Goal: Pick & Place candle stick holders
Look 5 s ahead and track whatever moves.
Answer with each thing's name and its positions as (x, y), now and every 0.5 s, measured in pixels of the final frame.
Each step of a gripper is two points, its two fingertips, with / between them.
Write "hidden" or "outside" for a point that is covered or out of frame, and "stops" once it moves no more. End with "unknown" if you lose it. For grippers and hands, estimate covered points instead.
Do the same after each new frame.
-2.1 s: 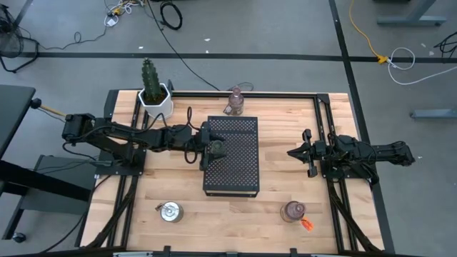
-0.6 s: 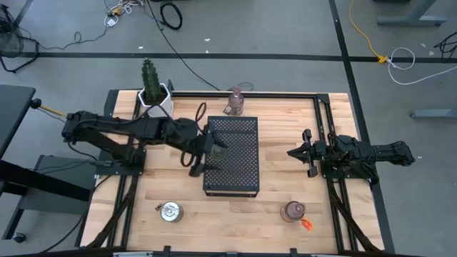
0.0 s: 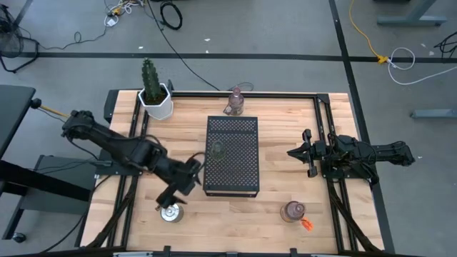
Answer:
robot's left gripper: (200, 186)/(186, 204) (184, 200)/(168, 218) (174, 205)/(157, 221) (177, 205)/(161, 221) (179, 203)/(164, 221) (177, 207)/(162, 224) (178, 205)/(163, 222) stops

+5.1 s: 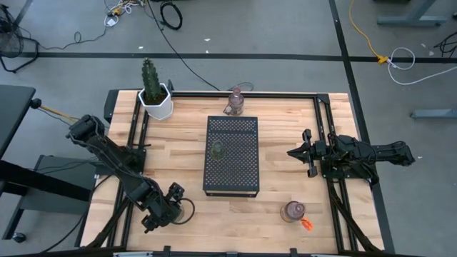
silver metal candle holder: (171, 212) (171, 212) (171, 212) (173, 210) (177, 207) (189, 191) (201, 175) (216, 173) (226, 172) (233, 171) (233, 173)
robot's left gripper: (180, 204)/(166, 221) (179, 205)/(166, 221) (179, 206)/(166, 221) (178, 206)/(165, 221) (182, 198)/(169, 215) (192, 180)/(180, 198) (202, 163)/(192, 182) (219, 160)/(208, 180) (228, 162)/(218, 180) (237, 161)/(227, 179) (236, 162)/(226, 180)

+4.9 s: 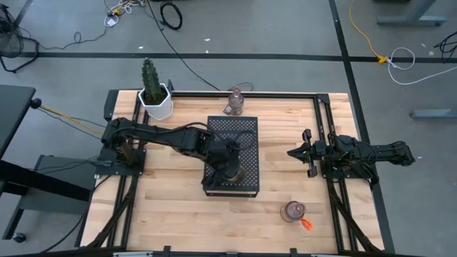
robot's left gripper: (237, 163)/(227, 180) (236, 162)/(225, 180) (236, 162)/(225, 180) (236, 161)/(225, 180) (238, 161)/(226, 180) (240, 160)/(228, 180) (233, 158)/(222, 178) (226, 174)/(219, 186) (224, 182)/(221, 186) (223, 184)/(222, 184) (220, 182)/(220, 182)

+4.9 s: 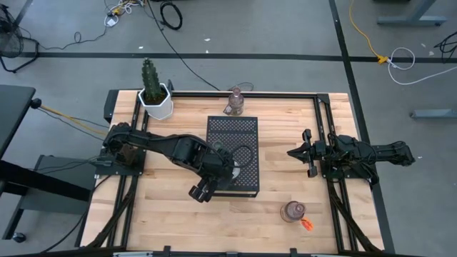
silver metal candle holder: (231, 172) (231, 172) (231, 171) (240, 161) (243, 157) (244, 154) (244, 153) (245, 148) stops
robot's left gripper: (221, 182)/(221, 183) (218, 187)/(218, 187) (223, 179)/(223, 179) (234, 170)/(234, 170) (240, 160)/(240, 160) (242, 161)/(242, 161) (245, 170)/(245, 170) (246, 159)/(246, 159) (247, 155)/(247, 155) (243, 161)/(243, 161) (234, 147)/(234, 147)

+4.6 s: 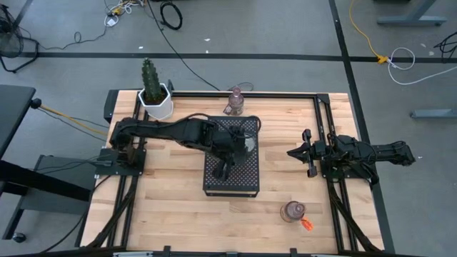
robot's left gripper: (241, 159)/(241, 159) (231, 143)/(231, 143) (221, 134)/(221, 134) (218, 118)/(218, 118) (217, 101)/(217, 101) (218, 79)/(218, 79) (228, 80)/(228, 80) (234, 80)/(234, 80) (233, 76)/(233, 76) (230, 87)/(230, 87) (224, 98)/(224, 98)

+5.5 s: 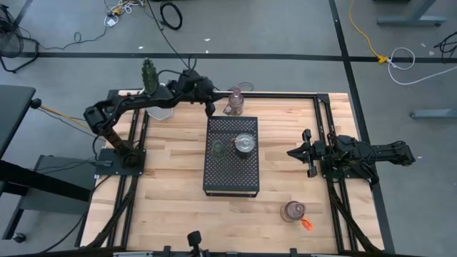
robot's left gripper: (223, 97)/(223, 98) (228, 98)/(228, 99) (227, 98)/(229, 103) (225, 95)/(230, 105) (227, 97)/(232, 108) (232, 92)/(238, 104) (232, 88)/(239, 101) (232, 87)/(240, 100) (234, 86)/(242, 97) stops

